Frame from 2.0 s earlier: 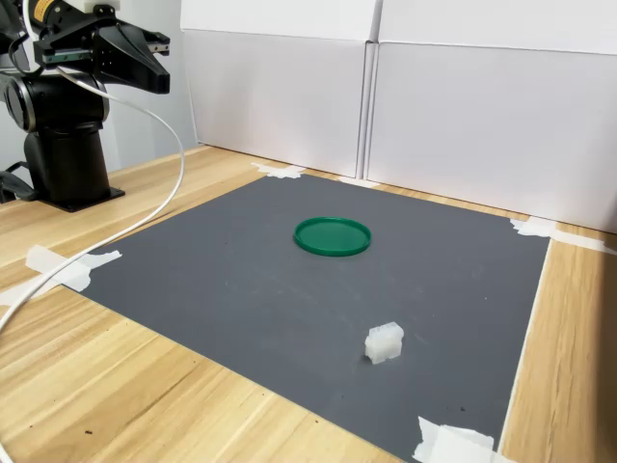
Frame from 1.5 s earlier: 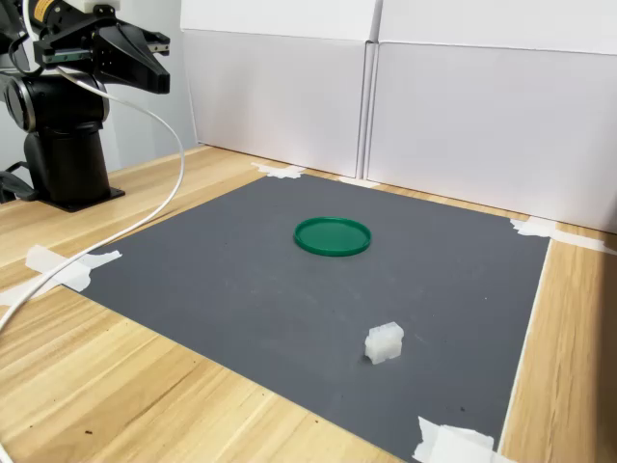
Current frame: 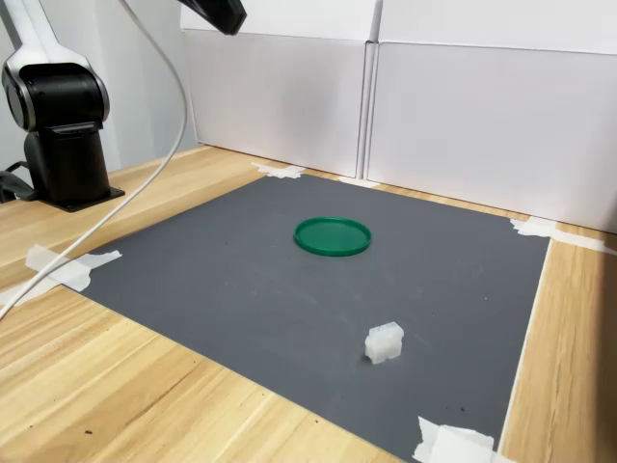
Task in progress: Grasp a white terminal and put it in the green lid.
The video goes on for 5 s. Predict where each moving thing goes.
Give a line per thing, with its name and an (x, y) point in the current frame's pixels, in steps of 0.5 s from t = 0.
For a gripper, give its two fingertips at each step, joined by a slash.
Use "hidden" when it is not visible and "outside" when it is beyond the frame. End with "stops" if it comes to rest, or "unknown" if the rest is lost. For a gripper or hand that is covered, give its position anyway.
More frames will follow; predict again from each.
black robot gripper: (238, 26)/(235, 26) (286, 46)/(282, 46) (340, 78)/(335, 77) (374, 110)/(359, 107) (396, 139)/(362, 132) (422, 150)/(365, 143) (429, 199)/(365, 179) (418, 269)/(359, 233) (411, 306)/(356, 262) (409, 333)/(358, 283) (412, 355)/(360, 303)

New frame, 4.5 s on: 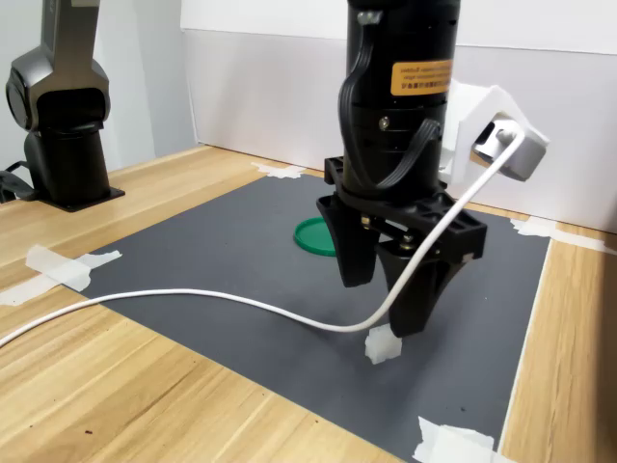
white terminal: (384, 342) (384, 342) (384, 342) (380, 339) (388, 267) (369, 190) (342, 117) (320, 126) (312, 181) (322, 213) (326, 220)
black robot gripper: (409, 333)/(358, 283) (412, 355)/(360, 303) (413, 373)/(363, 320) (393, 357)/(372, 334) (399, 280)/(385, 266) (379, 201)/(368, 191) (351, 125)/(343, 119) (327, 134)/(321, 130) (319, 189)/(313, 185) (331, 216)/(322, 209) (355, 205)/(339, 195)

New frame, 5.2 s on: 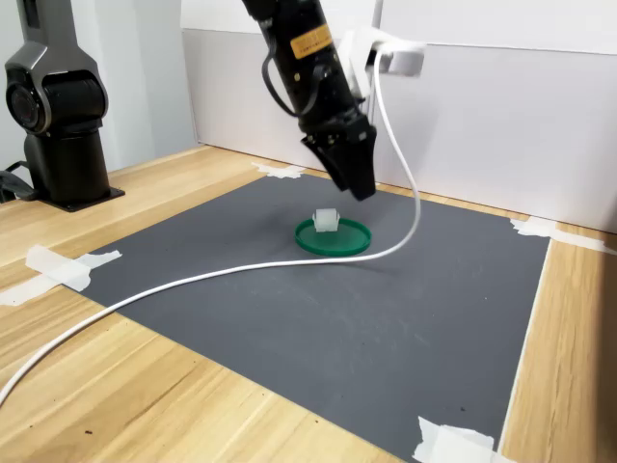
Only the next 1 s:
black robot gripper: (367, 196)/(349, 186) (383, 18)/(362, 13) outside

